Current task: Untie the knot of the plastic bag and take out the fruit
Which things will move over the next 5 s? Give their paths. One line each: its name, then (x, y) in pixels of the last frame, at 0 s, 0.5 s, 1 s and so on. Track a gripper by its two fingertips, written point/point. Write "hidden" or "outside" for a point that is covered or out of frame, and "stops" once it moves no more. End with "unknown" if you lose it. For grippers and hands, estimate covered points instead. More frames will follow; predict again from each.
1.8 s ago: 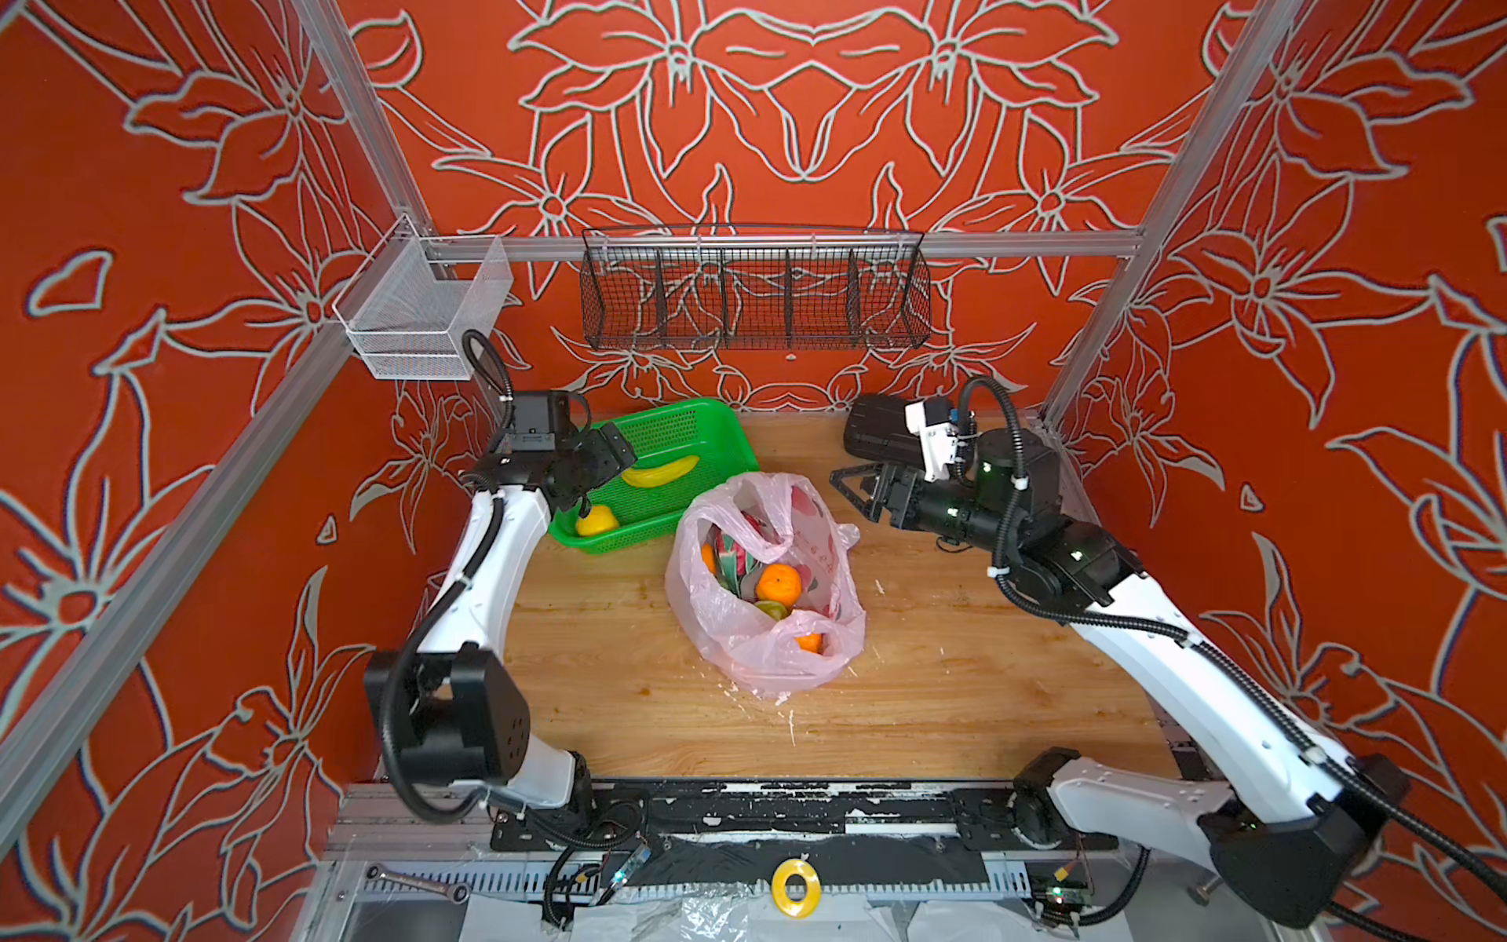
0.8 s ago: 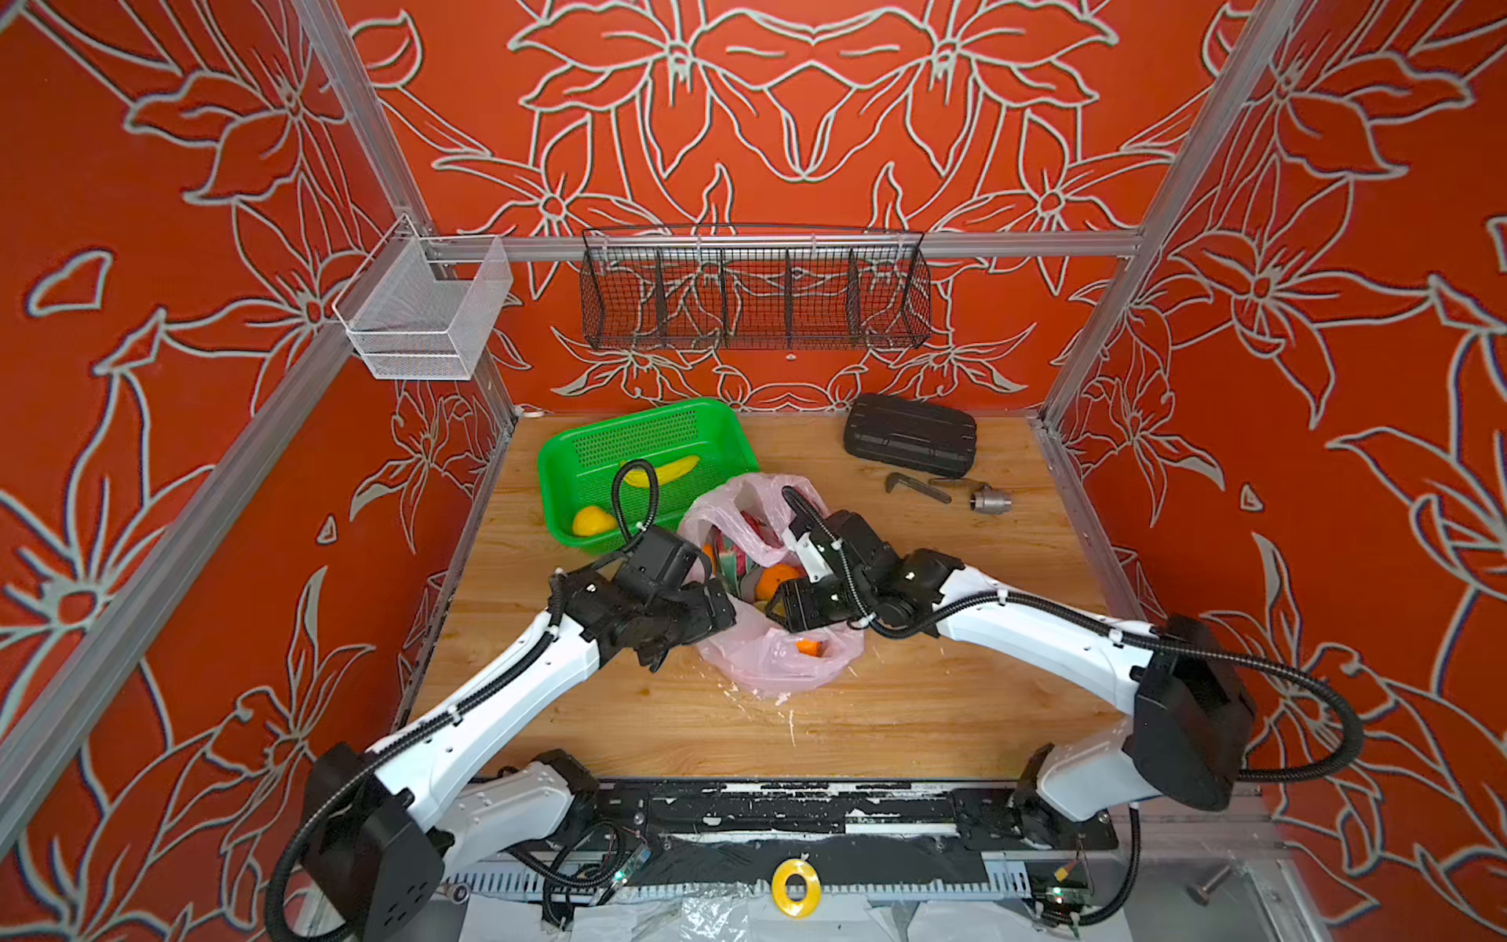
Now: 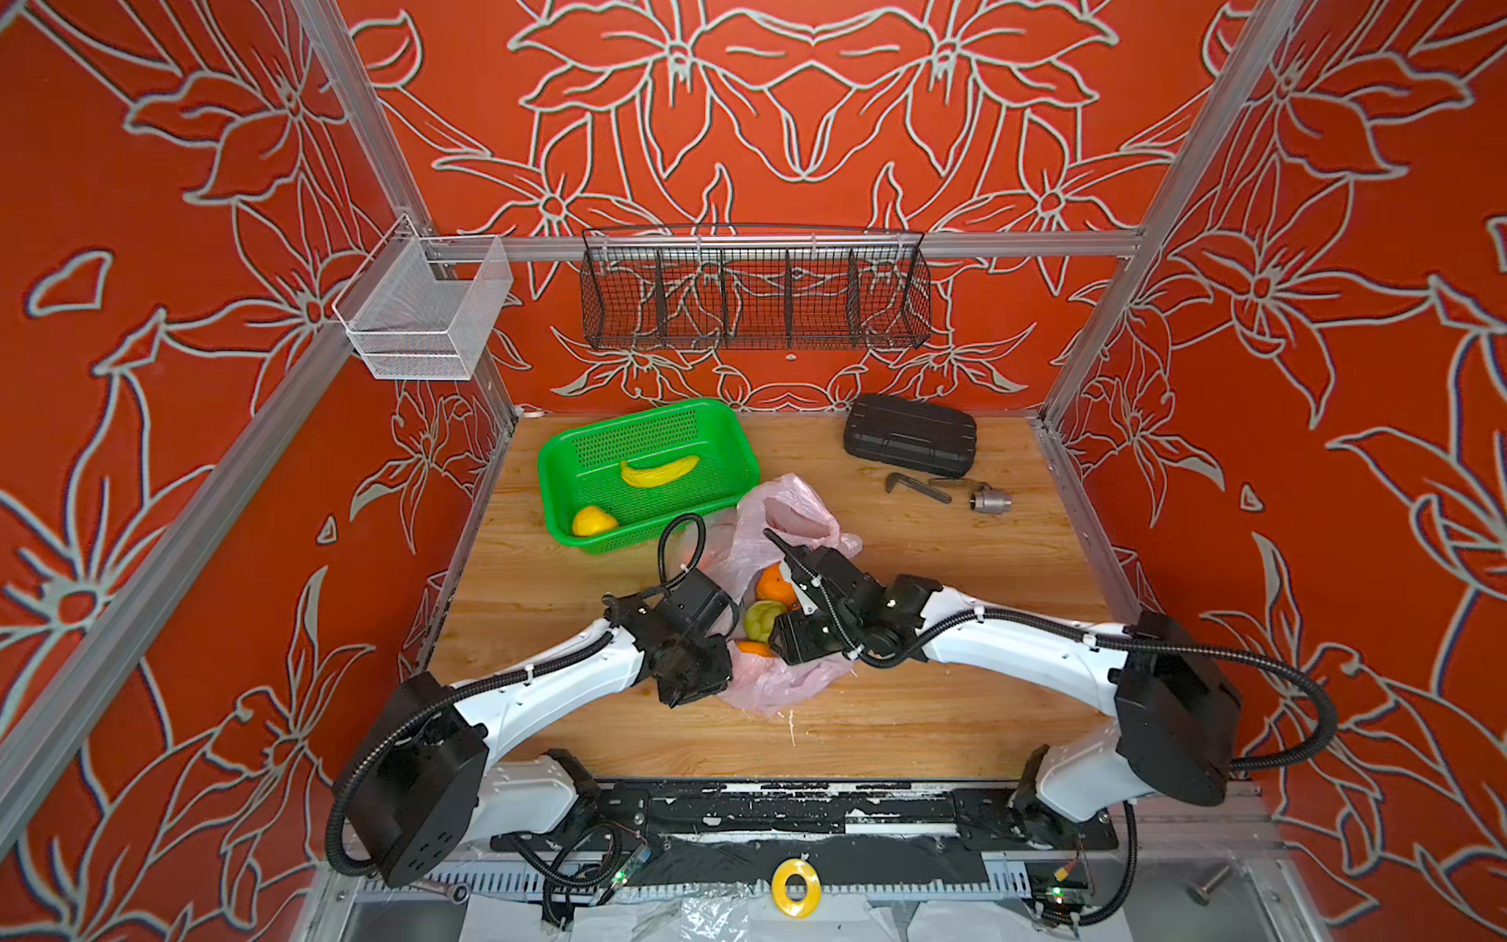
orange fruit: hidden (805, 643) (805, 636) hidden hidden hidden (820, 568) (821, 499) (822, 462) (817, 446) (782, 434)
left gripper: (725, 666)/(720, 678) (730, 666)/(725, 678) (730, 666)/(725, 678) (730, 666)/(725, 678) (734, 658)/(729, 672) (744, 634)/(741, 654) (757, 600)/(758, 629) (782, 504)/(812, 562) (800, 450)/(832, 509) (806, 424)/(833, 477) (772, 409)/(805, 459)
right gripper: (777, 626)/(784, 655) (775, 601)/(787, 631) (779, 605)/(791, 633) (781, 615)/(791, 645) (786, 616)/(799, 644) (799, 597)/(813, 626) (810, 573)/(827, 601) (814, 504)/(834, 530) (819, 467)/(842, 493) (827, 452)/(853, 480) (853, 454)/(879, 490)

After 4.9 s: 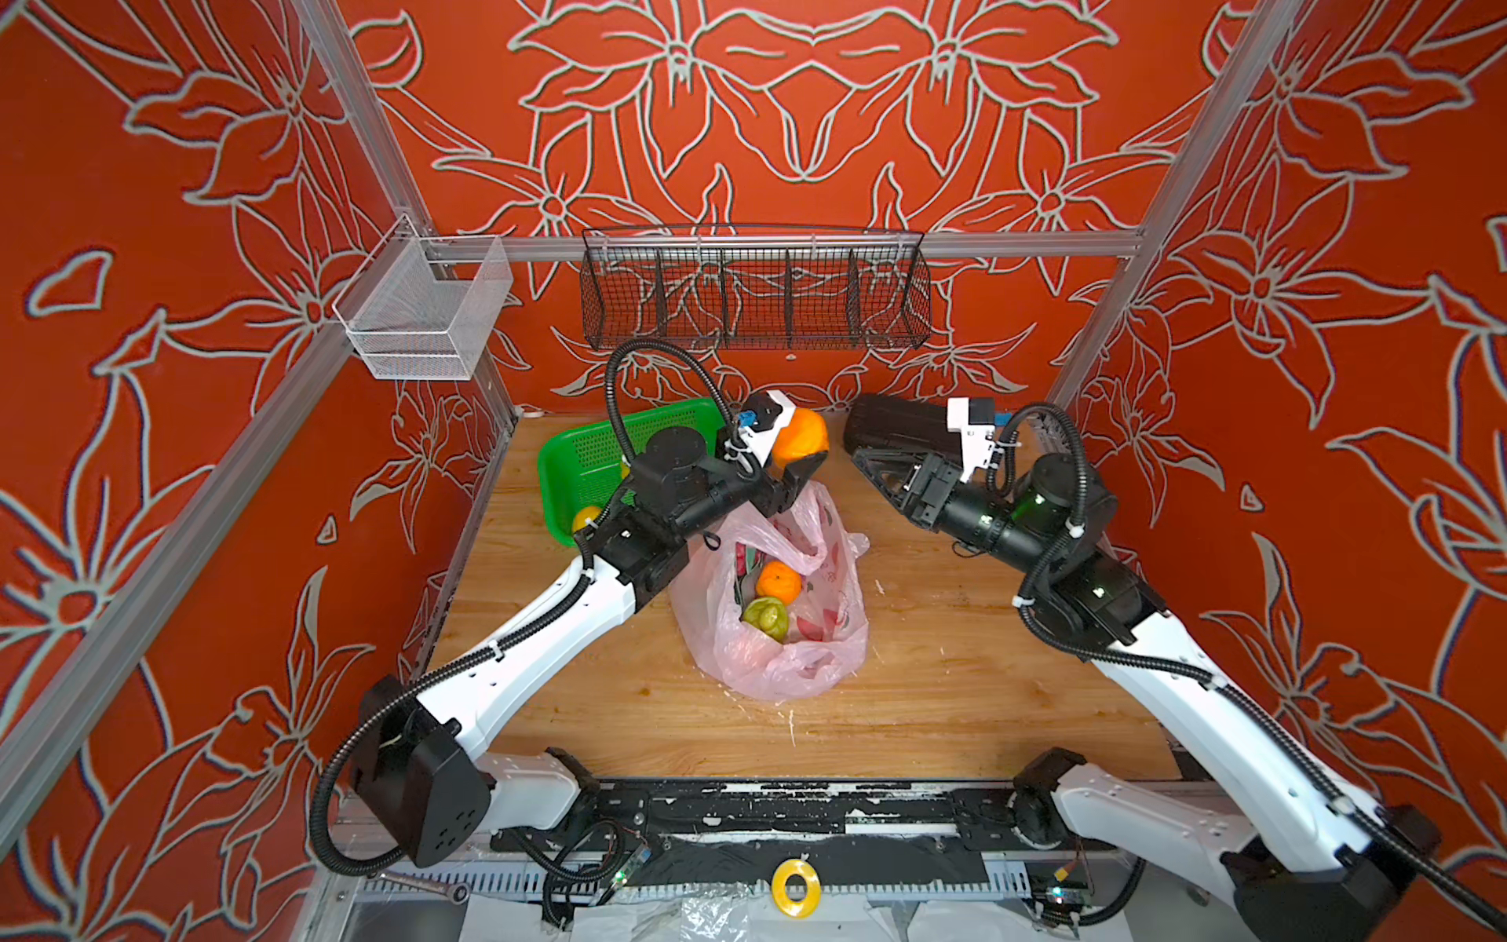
orange fruit: (798, 438) (683, 415) (651, 448) (647, 473) (642, 499) (640, 511) (645, 516) hidden (645, 516) stops
left gripper: (789, 412)/(822, 464) (672, 396)/(701, 433) (660, 438)/(665, 465) (664, 463)/(649, 484) (667, 487)/(633, 503) (671, 497)/(624, 513) (676, 452)/(678, 476) (718, 568)/(720, 593) (723, 613)/(722, 634) (718, 652)/(714, 668) (714, 663)/(709, 677)
right gripper: (852, 452)/(878, 487) (857, 465)/(885, 505) (855, 477)/(886, 519) (856, 482)/(886, 525) (857, 488)/(887, 530) (857, 490)/(888, 532) (843, 513)/(871, 549) (789, 591)/(810, 622) (775, 600)/(785, 630) (758, 603)/(766, 632) (753, 609)/(765, 639)

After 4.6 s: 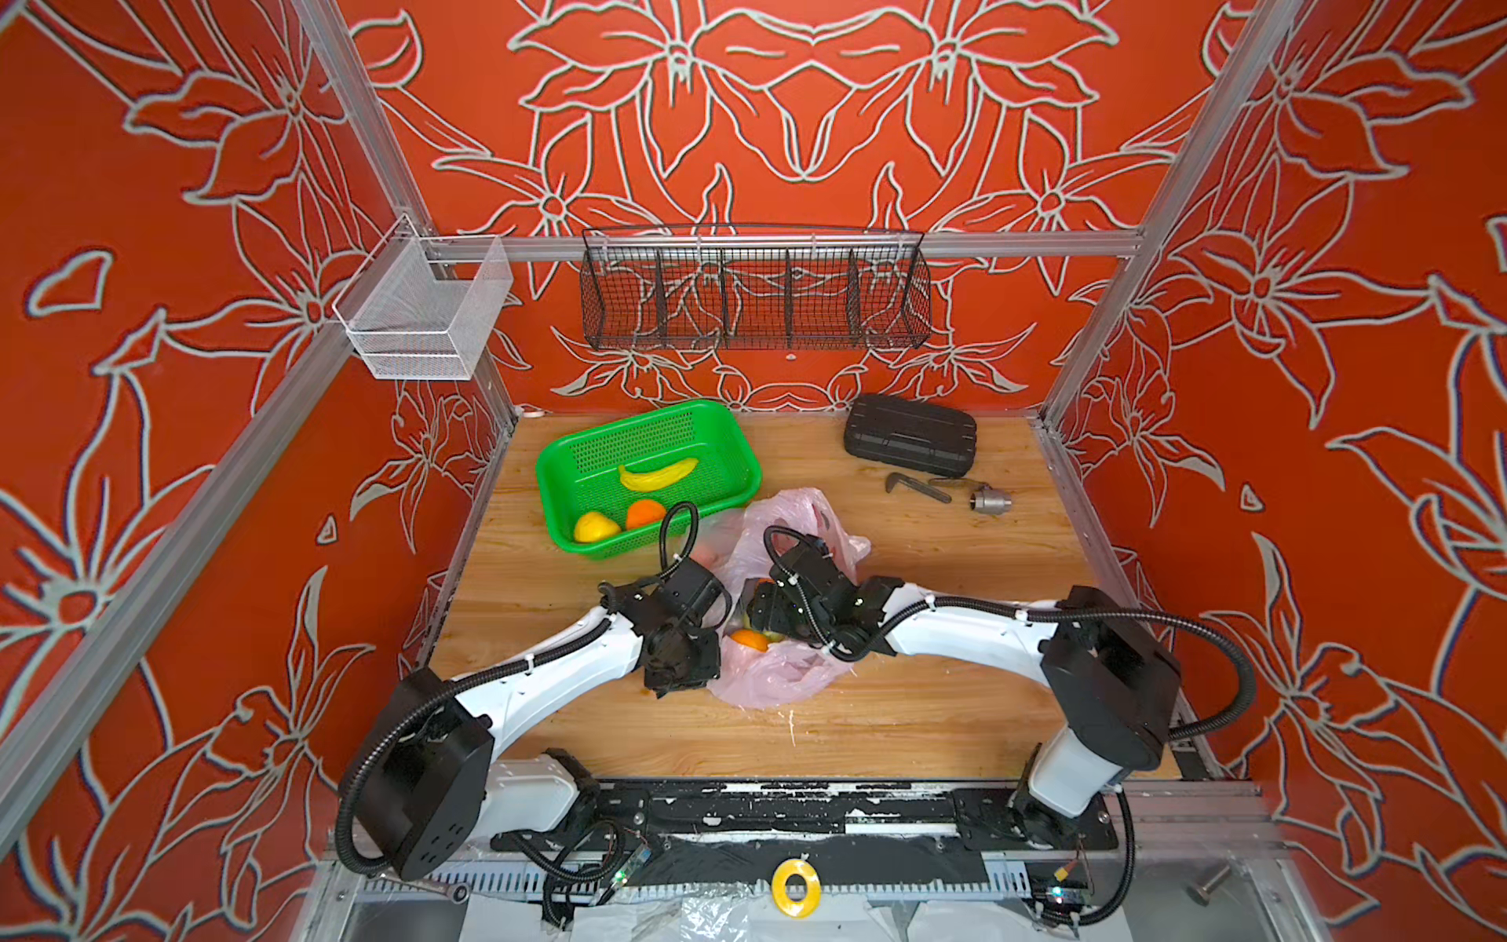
yellow-green fruit: (768, 619) hidden hidden (796, 612) (829, 568) (834, 515) (834, 497) (834, 495) (794, 475) (693, 424) hidden
left gripper: (716, 659)/(711, 674) (713, 664)/(709, 678) (716, 659)/(711, 674) (720, 638)/(718, 657) (725, 610)/(723, 631) (766, 522)/(783, 571) (806, 475)/(832, 530) (824, 472)/(837, 522) (792, 451)/(802, 499) (687, 407)/(705, 450) (666, 443)/(670, 474)
right gripper: (753, 603)/(763, 631) (753, 610)/(765, 641) (770, 612)/(777, 643) (784, 608)/(796, 638) (808, 570)/(829, 603) (814, 514)/(839, 544) (815, 494)/(843, 522) (816, 491)/(843, 519) (828, 488)/(854, 524) (850, 490)/(880, 533) (853, 494)/(883, 538)

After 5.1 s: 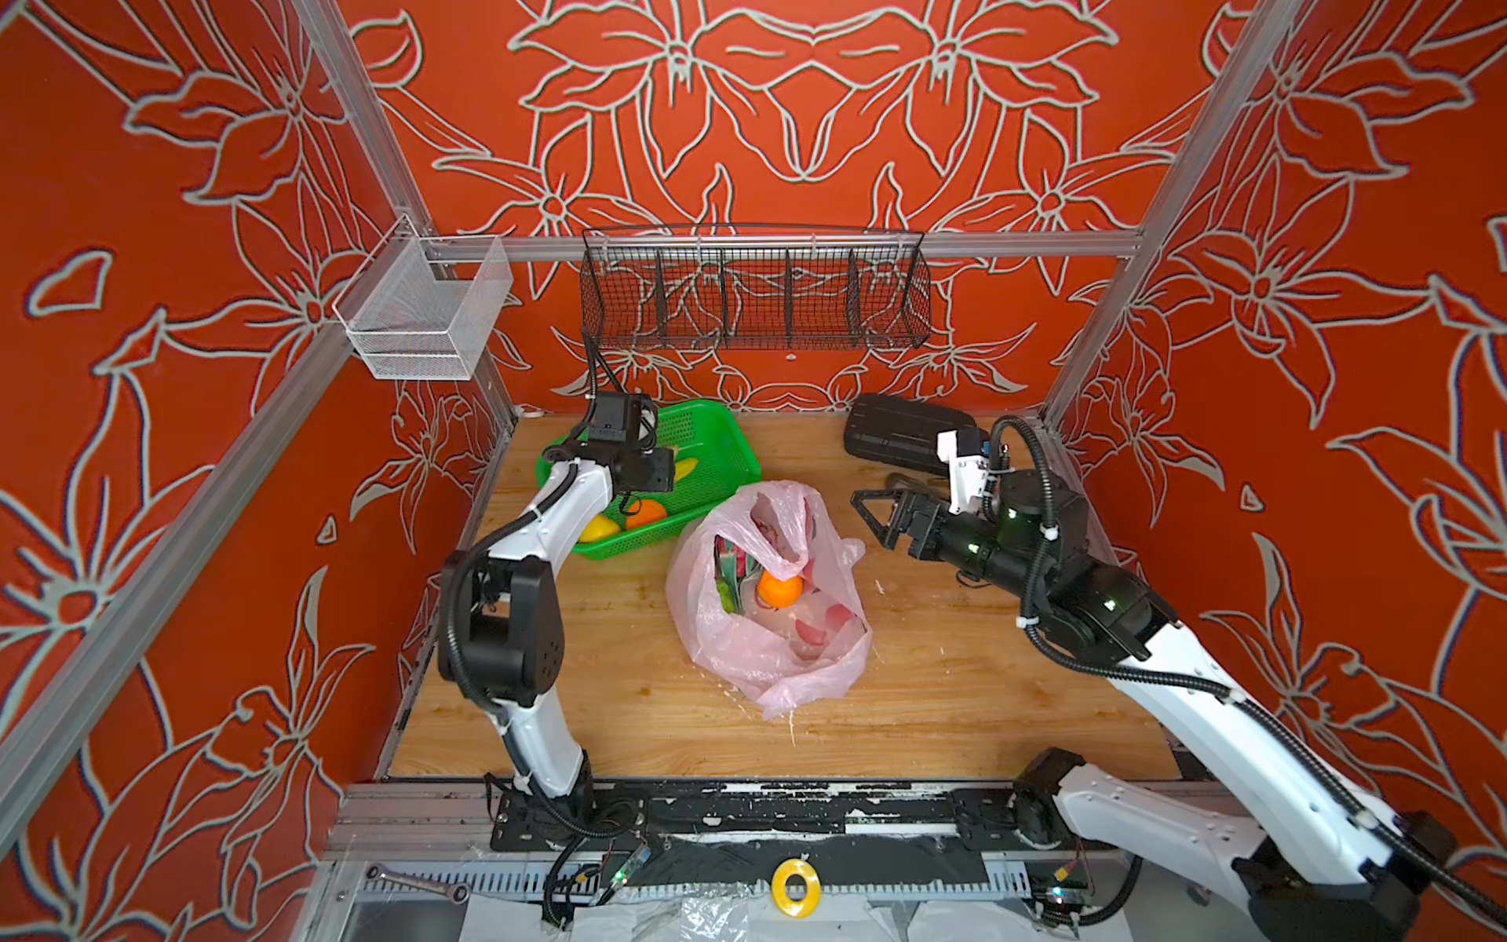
left gripper: (666, 455)/(666, 483) (685, 467)/(681, 495) (695, 476)/(686, 504) (699, 470)/(694, 499) (715, 507)/(713, 539) (713, 615)/(721, 643) (723, 649)/(727, 670) (720, 681)/(716, 697) (712, 699)/(705, 713) stops
right gripper: (852, 495)/(883, 539) (851, 495)/(881, 540) (865, 497)/(893, 544) (861, 503)/(890, 549) (827, 533)/(858, 572) (773, 604)/(794, 636) (762, 627)/(774, 658) (753, 629)/(762, 659) (739, 631)/(752, 660) stops

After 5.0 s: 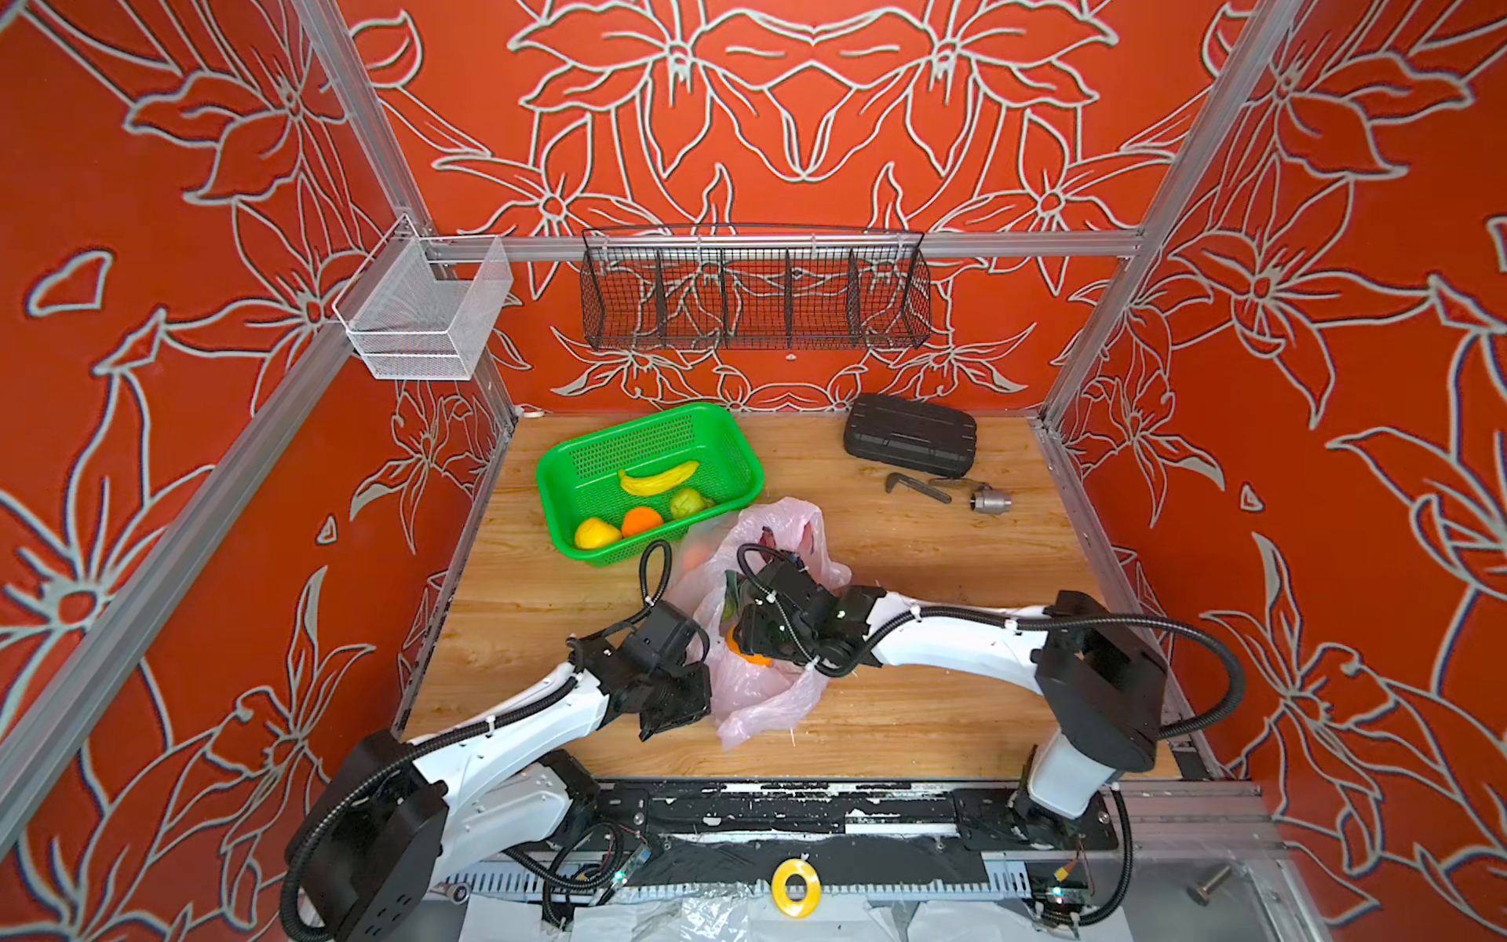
pink plastic bag: (761, 615) (768, 598) (779, 584) (776, 596) stops
orange fruit: (749, 641) (765, 631) (791, 577) (838, 481) (838, 464) (834, 463) (815, 439) (742, 396) hidden (653, 482) (645, 504)
left gripper: (706, 695)/(702, 709) (716, 664)/(711, 683) (746, 615)/(744, 636) (766, 553)/(759, 596) (803, 445)/(831, 506) (830, 433)/(848, 489) (814, 411)/(832, 466) (716, 378)/(736, 423) (667, 428)/(661, 458) (673, 463)/(649, 492) (665, 483)/(630, 508)
right gripper: (737, 629)/(753, 657) (751, 619)/(770, 650) (784, 568)/(803, 603) (832, 471)/(853, 503) (834, 450)/(859, 480) (838, 449)/(861, 480) (852, 450)/(876, 486) (878, 467)/(904, 513) (873, 487)/(900, 535) (862, 493)/(890, 536) (844, 490)/(872, 527)

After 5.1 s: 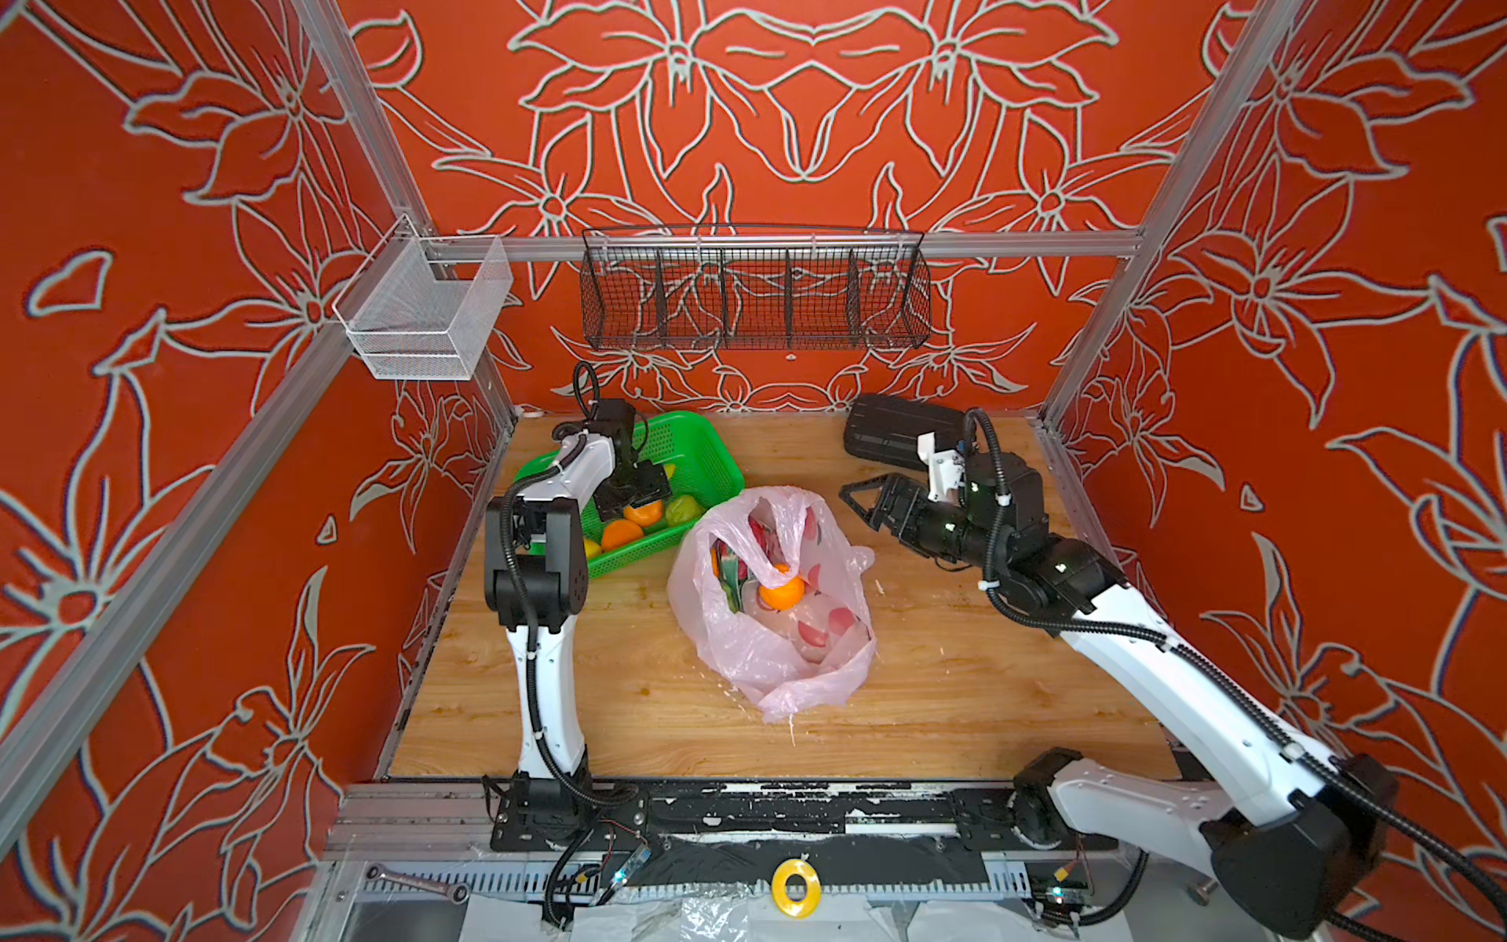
left gripper: (664, 487)/(626, 511) (662, 469)/(622, 497) (717, 465)/(717, 501) (731, 562)/(732, 593) (739, 617)/(741, 640) (738, 641)/(737, 659) (737, 650)/(735, 666) (739, 643)/(737, 661) (743, 630)/(741, 650) (748, 618)/(745, 641) (751, 603)/(749, 629)
right gripper: (841, 490)/(869, 525) (859, 490)/(890, 535) (816, 555)/(851, 592) (780, 594)/(805, 625) (768, 598)/(783, 628) (762, 583)/(773, 615) (756, 578)/(766, 609) (763, 580)/(774, 613) (775, 589)/(787, 624) (776, 595)/(794, 628) (779, 575)/(801, 608)

